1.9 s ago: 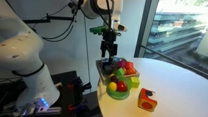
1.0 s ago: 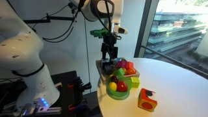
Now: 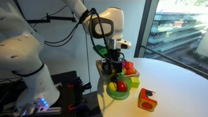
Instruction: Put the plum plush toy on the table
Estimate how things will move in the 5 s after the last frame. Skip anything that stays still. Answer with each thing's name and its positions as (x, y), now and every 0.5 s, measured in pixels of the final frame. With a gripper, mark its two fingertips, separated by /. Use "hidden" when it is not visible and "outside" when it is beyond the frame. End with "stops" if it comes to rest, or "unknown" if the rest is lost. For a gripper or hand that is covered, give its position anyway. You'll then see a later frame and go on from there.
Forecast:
gripper: (116, 77)/(110, 70) (118, 81)/(110, 74) (118, 82)/(110, 74) (118, 81)/(110, 74) (121, 80)/(113, 73) (120, 82)/(112, 75) (120, 81)/(112, 74) (118, 82)/(111, 74) stops

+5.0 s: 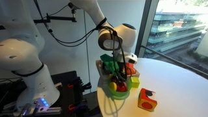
dark purple plum toy: (114, 79) (115, 80) (115, 80) (116, 80) (117, 79) (120, 78) (123, 80) (127, 85) (128, 90) (127, 97) (127, 103)
gripper: (118, 83)/(111, 74) (118, 85)/(112, 75) (118, 84)/(113, 77) (117, 84)/(113, 78) (119, 82)/(114, 76) (121, 80)/(116, 74) (125, 82)/(120, 75) (128, 89)/(123, 82) (129, 97)/(124, 88) (127, 103)/(123, 93) (125, 110)/(122, 100)

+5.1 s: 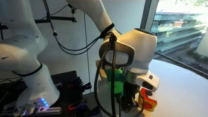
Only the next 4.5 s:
dark purple plum toy: (127, 105) (130, 109) (131, 107) (131, 106) (130, 107) (131, 107) (132, 110) (134, 114) (133, 113) (131, 108)
gripper: (126, 112)/(123, 101) (130, 116)/(126, 105) (131, 114)/(127, 103) (130, 113)/(126, 103) (130, 113)/(126, 103) (131, 116)/(125, 100) (133, 116)/(127, 100) (137, 113)/(130, 96) (134, 100)/(127, 86) (124, 85)/(117, 74)

